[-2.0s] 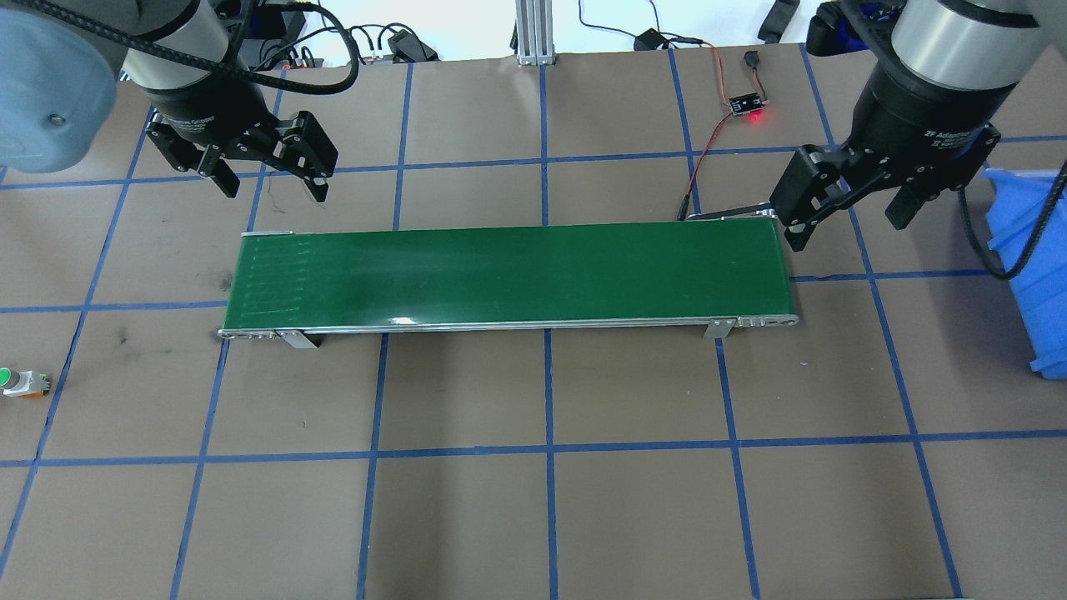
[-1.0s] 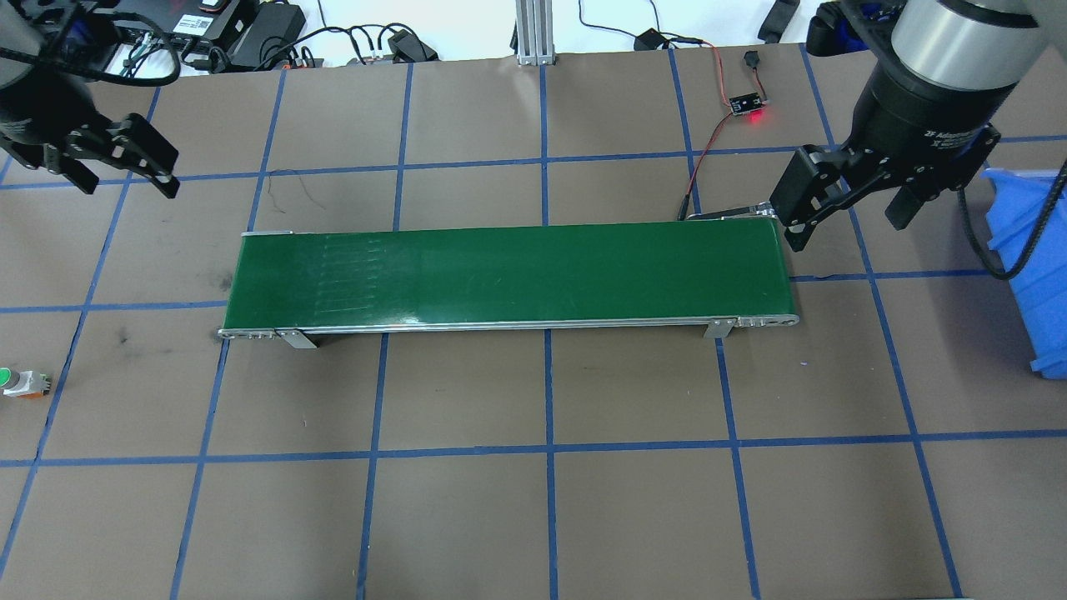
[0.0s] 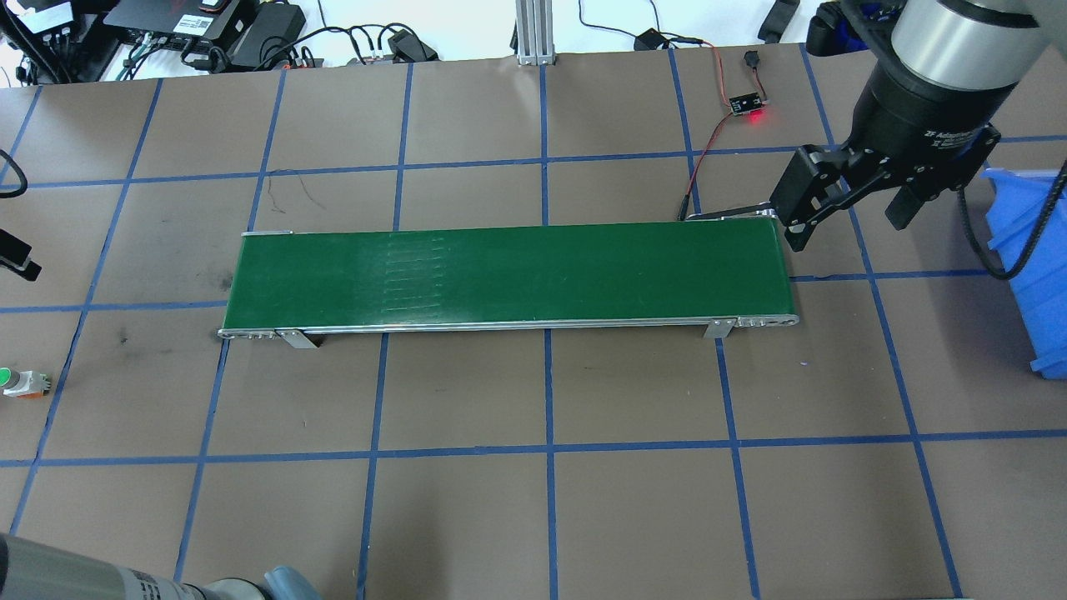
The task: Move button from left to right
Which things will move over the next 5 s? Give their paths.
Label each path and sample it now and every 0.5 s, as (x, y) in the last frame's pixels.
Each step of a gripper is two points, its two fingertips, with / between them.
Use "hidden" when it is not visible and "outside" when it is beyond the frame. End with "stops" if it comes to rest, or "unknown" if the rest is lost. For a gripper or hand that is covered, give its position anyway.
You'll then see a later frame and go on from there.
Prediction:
green-capped push button: (23, 383) (23, 383) (23, 383) (23, 383) (23, 383) (12, 381) (3, 344) (57, 278) (172, 246) (229, 254) (241, 267)
left gripper: (0, 267)/(33, 278) (0, 322)/(36, 331) (0, 360)/(41, 366) (0, 378)/(42, 380) (4, 388)/(45, 391) (3, 389)/(37, 393) (0, 351)/(33, 355) (56, 286)/(91, 291) (170, 258)/(203, 259) (223, 268)/(255, 266) (232, 280)/(264, 278)

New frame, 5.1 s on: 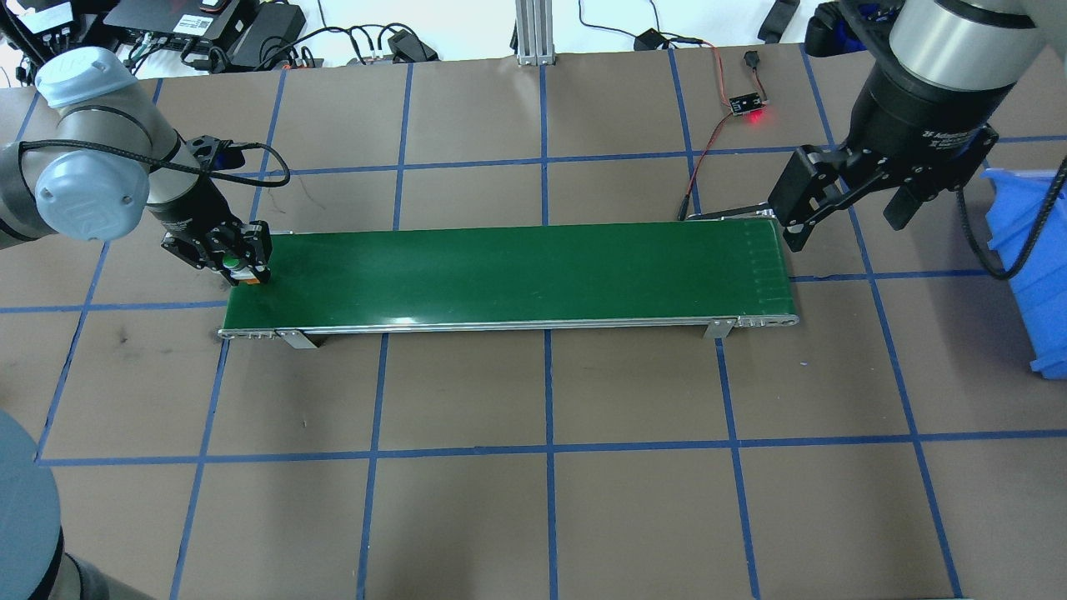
green-capped push button: (243, 270) (269, 271) (305, 270) (338, 268) (381, 266) (419, 265) (458, 264) (496, 263) (534, 262) (565, 260) (611, 260)
left gripper: (233, 283)/(265, 280) (227, 283)/(286, 280) (237, 286)/(312, 278) (241, 277)/(320, 273) (210, 258)/(294, 259) (201, 253)/(287, 254) (204, 250)/(289, 250) (197, 245)/(283, 244) stops
right gripper: (794, 248)/(894, 227) (794, 248)/(894, 227) (794, 248)/(893, 226) (790, 243)/(887, 220) (756, 210)/(841, 192) (735, 225)/(810, 207) (717, 227)/(788, 215) (700, 228)/(770, 223) (691, 227)/(759, 226) (684, 227)/(752, 233) (674, 223)/(743, 240)

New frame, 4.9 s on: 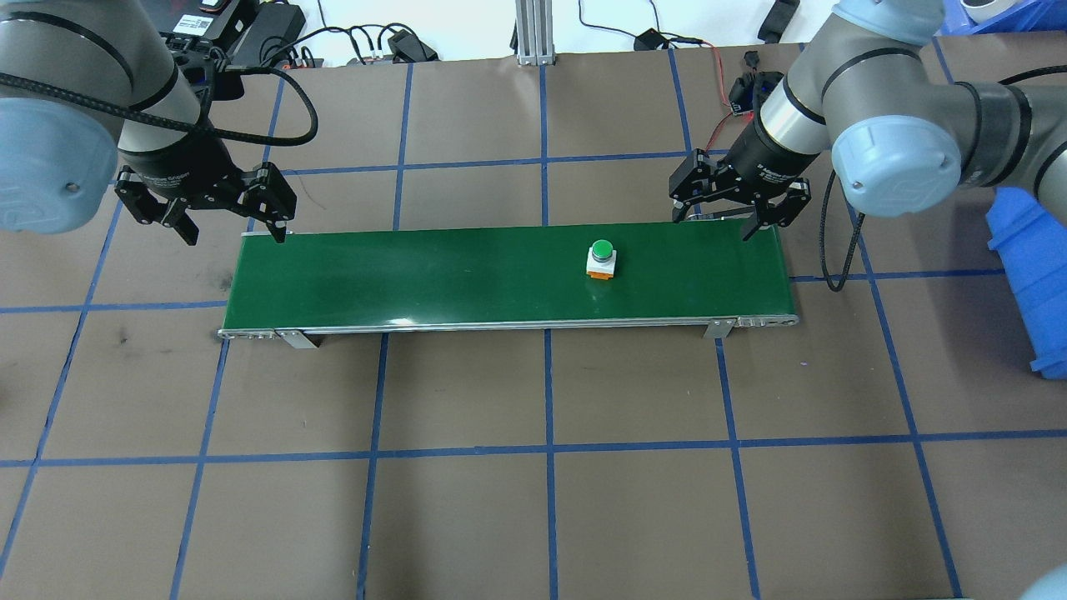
green-capped push button: (602, 260) (646, 258) (682, 257) (714, 254) (785, 224) (894, 187) (1029, 177) hidden hidden hidden hidden
right gripper: (677, 222)/(745, 238) (664, 227)/(734, 247) (668, 234)/(732, 250) (705, 246)/(738, 251) (776, 222)/(802, 221) (885, 187)/(911, 184) (1025, 178)/(1050, 175) outside outside outside outside

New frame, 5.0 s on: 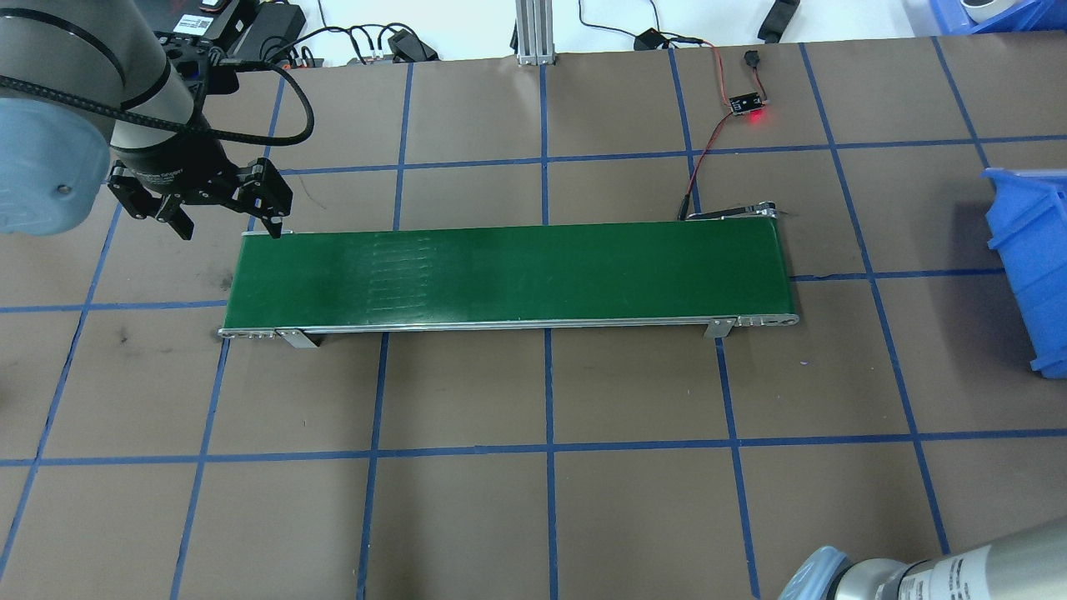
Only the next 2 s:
left gripper: (187, 238)/(275, 237) (185, 237)/(274, 236) (188, 235)/(276, 234) (207, 236)/(294, 232) (216, 237)/(301, 232)
right gripper: outside outside (849, 198)/(935, 177) (774, 208)/(861, 188) (751, 213)/(838, 191)

